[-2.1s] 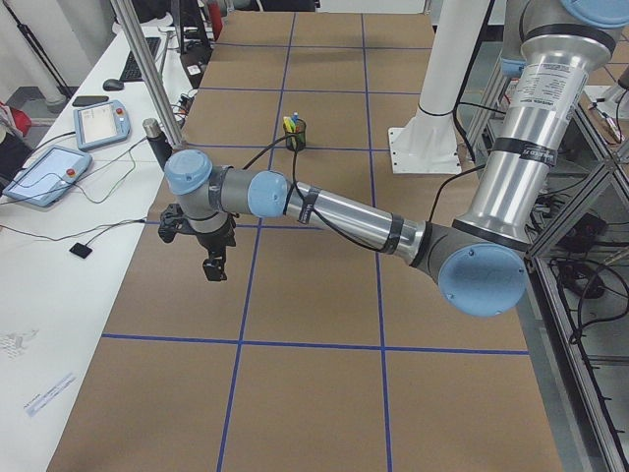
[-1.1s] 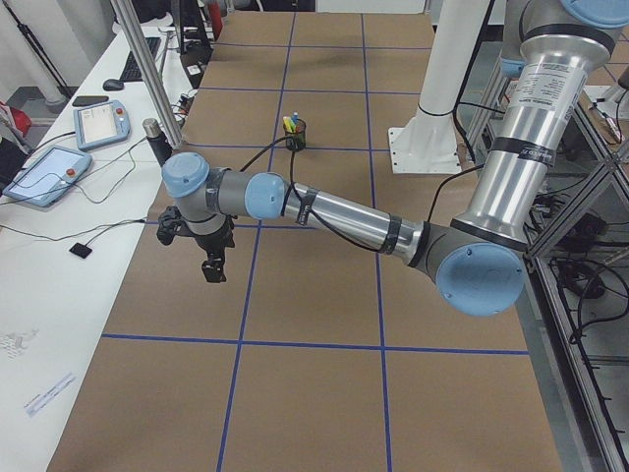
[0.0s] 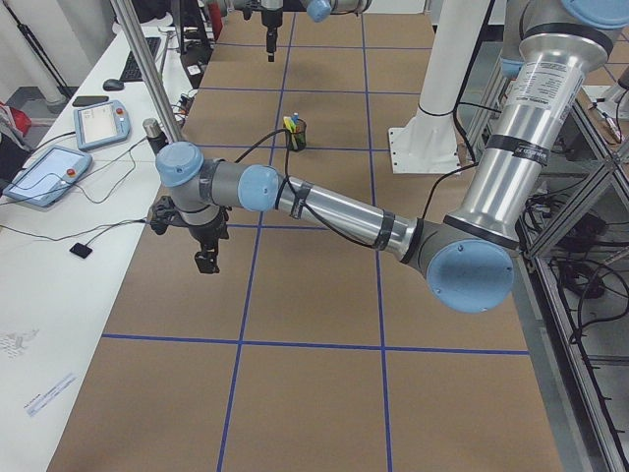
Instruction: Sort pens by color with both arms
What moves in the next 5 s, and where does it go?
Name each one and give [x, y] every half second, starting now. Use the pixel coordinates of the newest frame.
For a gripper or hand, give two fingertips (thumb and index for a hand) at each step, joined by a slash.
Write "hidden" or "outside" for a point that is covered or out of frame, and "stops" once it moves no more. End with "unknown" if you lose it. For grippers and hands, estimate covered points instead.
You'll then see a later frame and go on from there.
robot's left gripper: [216, 271]/[225, 240] [215, 272]/[225, 241] [216, 272]/[225, 241] [215, 272]/[225, 241] [216, 273]/[225, 242] [214, 274]/[224, 243] [214, 273]/[224, 243] [214, 273]/[224, 243] [214, 273]/[224, 242] [211, 265]/[220, 235] [229, 218]/[231, 191]
robot's right gripper: [271, 62]/[274, 53] [284, 89]/[279, 79] [294, 103]/[287, 94] [295, 109]/[294, 102] [295, 115]/[296, 109] [295, 117]/[296, 112] stops

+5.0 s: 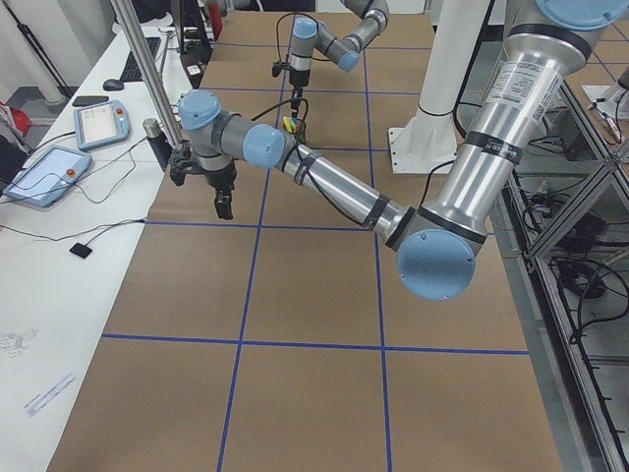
blue pen: [295, 130] [294, 127] [293, 124] [283, 105] [271, 82] [242, 72] [230, 84] [238, 100] [247, 116] [252, 125] [252, 127]
robot's left gripper: [228, 220]/[230, 193] [253, 185]/[252, 160] [275, 170]/[272, 146] [291, 156]/[286, 134] [302, 145]/[297, 123] [302, 142]/[297, 121] [303, 139]/[297, 119] [302, 139]/[297, 121] [302, 137]/[299, 126] stops
robot's right gripper: [294, 119]/[295, 116] [294, 119]/[295, 117] [293, 118]/[294, 116] [288, 105]/[289, 104] [276, 66]/[277, 65] [245, 58]/[246, 57] [234, 80]/[235, 80] [244, 97]/[246, 95] [251, 103]/[253, 102] [247, 94]/[252, 90] [246, 66]/[254, 63]

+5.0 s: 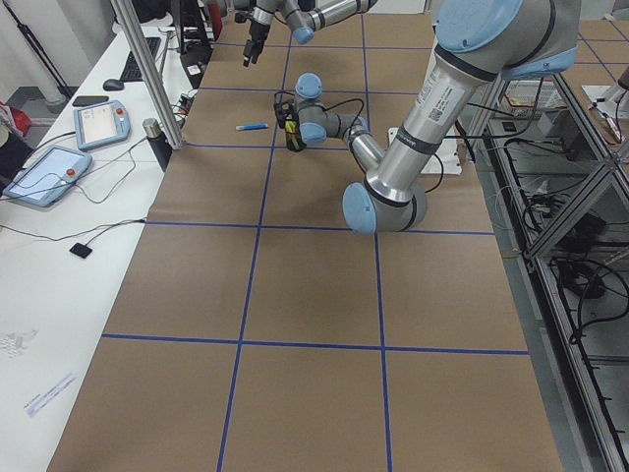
red and white marker: hidden hidden hidden hidden [280, 102] [260, 97] [237, 90] [239, 101] [244, 114] [245, 117] [246, 121]
human hand: outside outside [46, 48]/[50, 54] outside outside outside [35, 8]/[40, 15] [27, 10]/[28, 18] [18, 13]/[14, 23] outside outside
robot's left gripper: [300, 134]/[298, 127] [298, 135]/[296, 127] [297, 133]/[295, 129] [291, 122]/[290, 118] [284, 104]/[283, 100] [257, 84]/[256, 80] [242, 86]/[241, 81] [250, 101]/[250, 97] [253, 112]/[252, 108] [253, 117]/[252, 114] [254, 118]/[253, 114]
robot's right gripper: [246, 67]/[253, 64] [256, 51]/[264, 44] [265, 38]/[273, 28] [265, 33]/[274, 22] [266, 31]/[274, 21] [266, 31]/[273, 21] [269, 38]/[272, 28] [269, 40]/[271, 30] stops

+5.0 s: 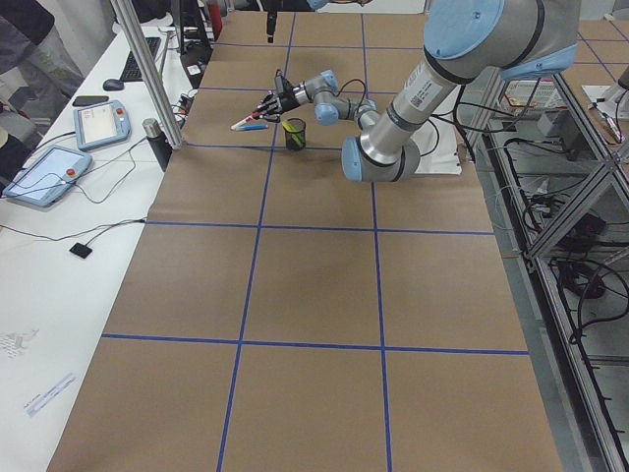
red and white marker: [246, 120] [250, 132] [254, 140] [254, 140] [254, 140] [254, 140] hidden hidden hidden hidden hidden
robot's left gripper: [254, 118]/[253, 114] [257, 120]/[254, 102] [250, 107]/[250, 88] [242, 131]/[244, 112] [236, 159]/[239, 139] [232, 181]/[240, 158] [229, 211]/[242, 187] [227, 227]/[240, 201] stops
robot's right gripper: [271, 44]/[273, 33] [271, 44]/[273, 33] [271, 48]/[275, 37] [269, 59]/[273, 48] [276, 82]/[282, 70] [291, 102]/[295, 94] [301, 117]/[304, 108] [297, 126]/[299, 117] [297, 127]/[298, 119] [293, 124]/[293, 118] [290, 126]/[291, 120]

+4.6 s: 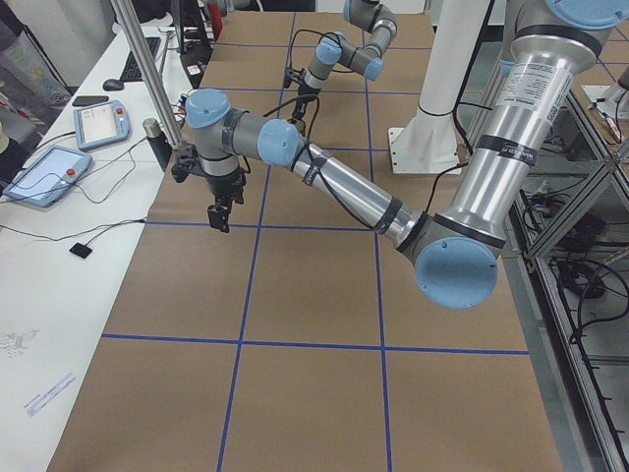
human hand: outside outside outside outside outside outside outside outside [26, 44]/[24, 55] [43, 49]/[39, 60] [39, 41]/[36, 52]

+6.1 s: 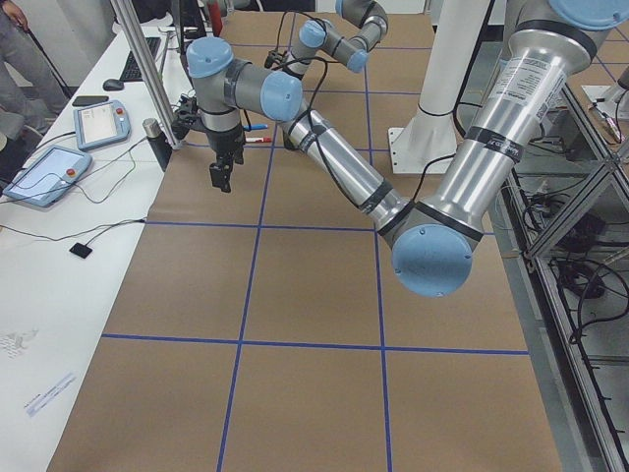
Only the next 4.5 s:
green pen: hidden hidden hidden hidden [239, 64] [251, 60] [256, 59] [256, 66] [260, 78] [264, 90]
human hand: [24, 20]/[25, 29] [33, 26]/[33, 36] [42, 32]/[41, 42] outside outside outside outside outside outside outside
robot's left gripper: [227, 189]/[239, 163] [239, 155]/[247, 130] [262, 136]/[264, 112] [277, 122]/[279, 99] [284, 115]/[287, 92] [296, 117]/[292, 94] [310, 117]/[297, 97] [315, 118]/[301, 98] [316, 125]/[303, 105] [315, 126]/[301, 107]
robot's right gripper: [274, 109]/[275, 107] [266, 85]/[267, 83] [234, 65]/[236, 64] [222, 66]/[224, 65] [229, 51]/[230, 49] [242, 51]/[243, 49] [240, 52]/[241, 50] [238, 62]/[238, 60] [237, 76]/[238, 74] [246, 90]/[246, 87]

